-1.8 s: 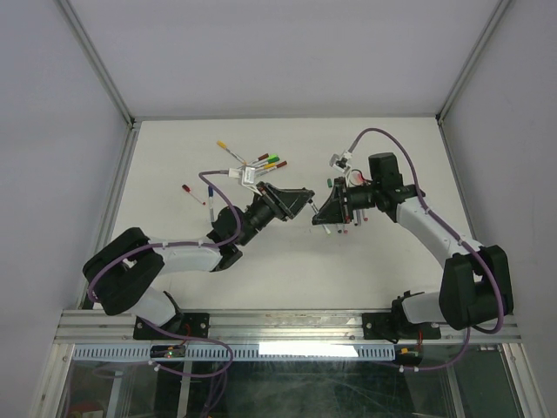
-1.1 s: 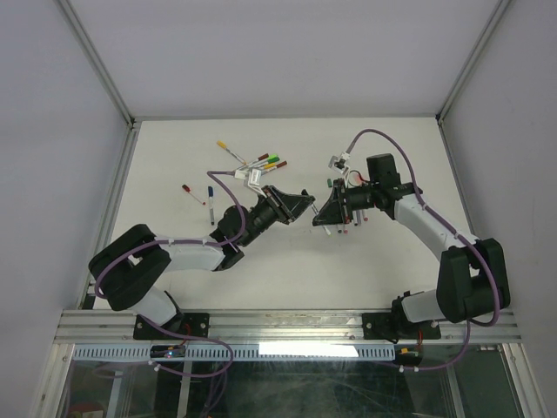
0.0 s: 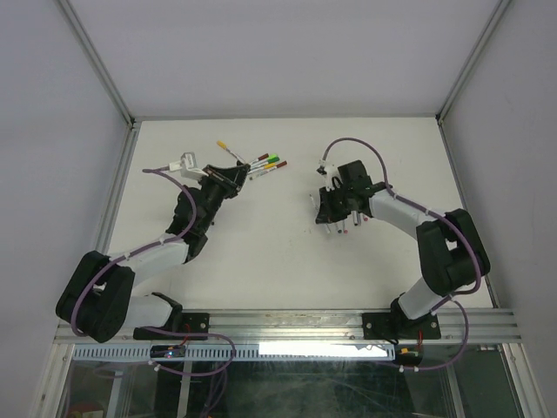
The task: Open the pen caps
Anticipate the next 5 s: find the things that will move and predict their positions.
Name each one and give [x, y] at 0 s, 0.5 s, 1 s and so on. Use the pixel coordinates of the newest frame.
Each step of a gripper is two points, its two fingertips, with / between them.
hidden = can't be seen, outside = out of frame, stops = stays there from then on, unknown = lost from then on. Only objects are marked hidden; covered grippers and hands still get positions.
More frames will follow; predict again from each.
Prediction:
black pen cap: [241, 165] [243, 197] [248, 209] [268, 214] [307, 194] [319, 182] [323, 182] stops
robot's left gripper: [247, 165]/[248, 165] [246, 201]/[247, 200] [251, 209]/[252, 208] [271, 217]/[272, 216] [309, 197]/[310, 196] [319, 184]/[321, 183] [320, 184]/[325, 182] [317, 182]/[325, 180] [266, 180]/[292, 184] [204, 208]/[232, 202] [202, 206]/[217, 203]
robot's right gripper: [318, 221]/[319, 220] [328, 219]/[331, 218] [326, 218]/[333, 217] [324, 205]/[331, 203] [337, 196]/[341, 193] [344, 193]/[348, 191] [345, 193]/[349, 190] [347, 191]/[351, 188] [346, 192]/[351, 186] [340, 205]/[344, 188] [340, 208]/[346, 191]

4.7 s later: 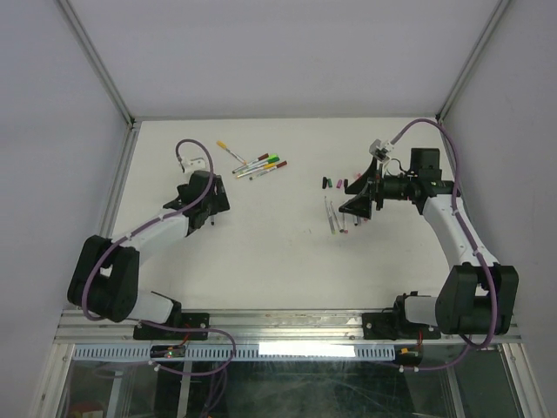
white pen body with blue tip: [211, 207] [212, 207] [213, 207] [234, 216] [274, 234] [289, 239] [291, 237] [292, 237] [294, 234] [298, 226] [299, 225]
blue pen cap: hidden hidden hidden hidden [276, 216] [288, 221] [289, 219] [290, 219] [290, 215] [291, 206] [292, 205]
robot's left gripper: [201, 207]/[222, 201] [205, 210]/[217, 207] [212, 212]/[216, 212] [230, 216]/[232, 216] [277, 245]/[278, 244] [291, 244]/[292, 243] [292, 242]/[293, 242] [292, 242]/[293, 241] [276, 248]/[288, 245] [268, 214]/[280, 216] [286, 206]/[295, 210]
robot's right gripper: [339, 208]/[345, 191] [340, 207]/[346, 191] [339, 208]/[345, 192] [313, 222]/[320, 213] [292, 223]/[304, 222] [286, 229]/[293, 229] [286, 234]/[291, 235] [290, 237]/[291, 237] [295, 233]/[296, 233] [296, 226]/[296, 226] [297, 226]/[297, 226]

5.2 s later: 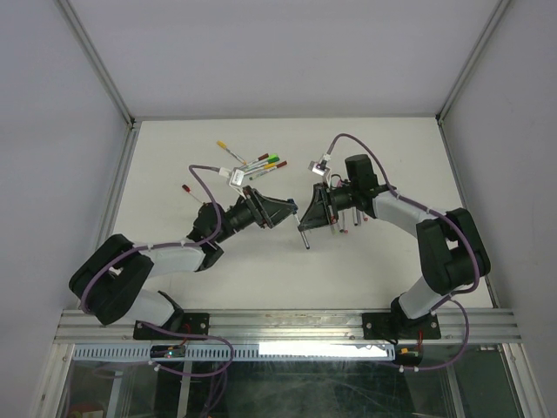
white pen body with blue tip: [299, 226] [300, 227] [295, 221] [298, 223] [314, 220] [319, 220] [322, 217] stops
blue pen cap: [292, 206] [293, 207] [285, 185] [269, 162] [263, 194] [258, 203] [256, 209] [264, 215] [295, 208] [313, 184] [318, 183]
robot's left gripper: [290, 203]/[297, 205] [298, 204]/[299, 204] [287, 180]/[288, 180] [271, 155]/[271, 155] [264, 193]/[265, 192] [252, 197]/[253, 197] [248, 201]/[249, 201] [264, 215]/[266, 215] [297, 207]/[299, 206] [315, 184]/[316, 184] [314, 182]/[321, 180]
robot's right gripper: [298, 228]/[298, 227] [298, 229]/[298, 229] [293, 225]/[293, 224] [295, 228]/[296, 227] [313, 220]/[314, 220] [322, 218]/[324, 218] [321, 217]/[327, 216] [318, 206]/[324, 205] [326, 199]/[330, 198] [334, 194]/[338, 193] [336, 192]/[340, 191]

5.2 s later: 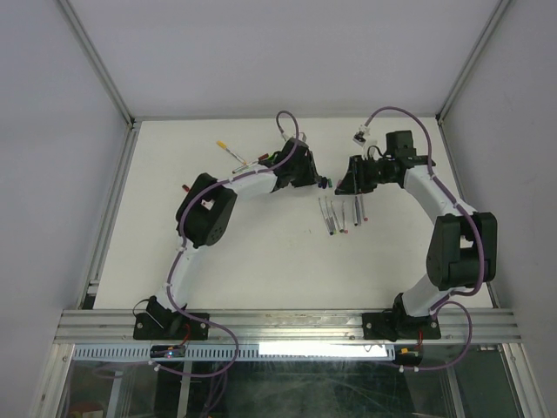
white pen body with red tip: hidden hidden hidden hidden hidden hidden [196, 196] [196, 196] [196, 197] [201, 204] [209, 213]
red pen cap: [186, 188] hidden hidden hidden hidden hidden hidden [186, 188] [187, 189] [194, 195] [204, 202]
robot's left gripper: [312, 182]/[319, 180] [272, 171]/[293, 171] [199, 185]/[226, 176] [187, 200]/[211, 185] [187, 200]/[210, 185] [185, 202]/[208, 186] [182, 199]/[204, 184] [184, 190]/[193, 183] [181, 193]/[191, 186] [185, 188]/[186, 188] [201, 200]/[202, 200]
robot's right gripper: [336, 192]/[341, 191] [335, 189]/[338, 187] [335, 188]/[338, 185] [336, 189]/[339, 186] [336, 189]/[339, 186] [336, 189]/[339, 186] [337, 190]/[339, 186] [337, 190]/[339, 186] [337, 189]/[339, 186] [337, 190]/[339, 186] [330, 204]/[334, 197]

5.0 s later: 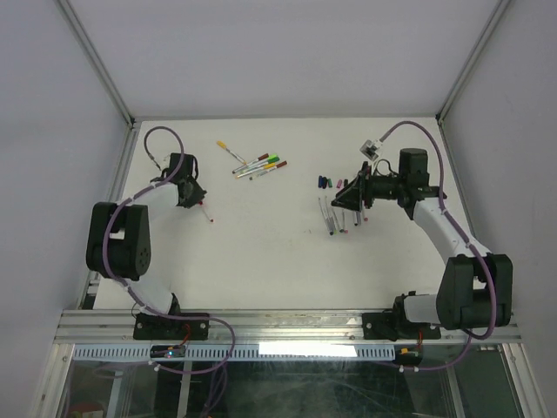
white pen body with red tip: [205, 212] [260, 225] [285, 219] [288, 213] [289, 214] [290, 216] [292, 219] [295, 222] stops
red pen cap: [200, 201] [257, 211] [281, 205] [282, 200] [282, 201] [282, 204] [284, 207] [286, 210] [288, 212] [278, 198] [220, 141]
robot's left gripper: [199, 200]/[200, 199] [259, 207]/[260, 207] [280, 201]/[281, 201] [281, 195]/[281, 195] [278, 198]/[288, 195] [264, 191]/[277, 190] [280, 203]/[288, 205] [285, 200]/[286, 201] [291, 206]/[292, 206] [284, 196]/[285, 196] [217, 136]/[218, 136]
robot's right gripper: [331, 202]/[335, 196] [309, 220]/[310, 209] [293, 221]/[297, 213] [288, 223]/[290, 221] [288, 221]/[288, 221] [292, 223]/[292, 222] [294, 228]/[294, 228] [295, 227]/[295, 227] [293, 227]/[293, 222] [290, 219]/[290, 219] [293, 225]/[293, 225]

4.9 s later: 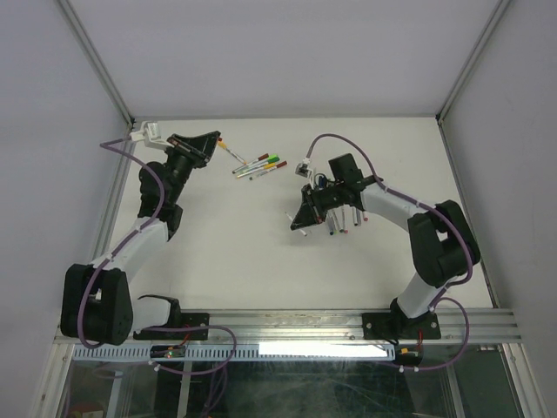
white pen body with red tip: [297, 224] [304, 221] [312, 218] [319, 215] stops
red pen cap: [218, 138] [227, 159] [236, 181] [244, 202] [270, 198] [293, 191] [306, 182] stops
robot's left gripper: [216, 133]/[217, 132] [225, 181]/[226, 180] [238, 194]/[239, 193] [244, 198]/[244, 197] [262, 208]/[263, 207] [298, 188]/[299, 187] [305, 181]/[307, 180] [304, 182]/[311, 182] [304, 182]/[313, 182] [278, 162]/[296, 165] [216, 150]/[237, 142]
robot's right gripper: [292, 226]/[292, 226] [310, 218]/[310, 218] [316, 215]/[320, 214] [314, 215]/[321, 213] [311, 205]/[317, 203] [327, 194]/[333, 192] [335, 190]/[340, 188] stops

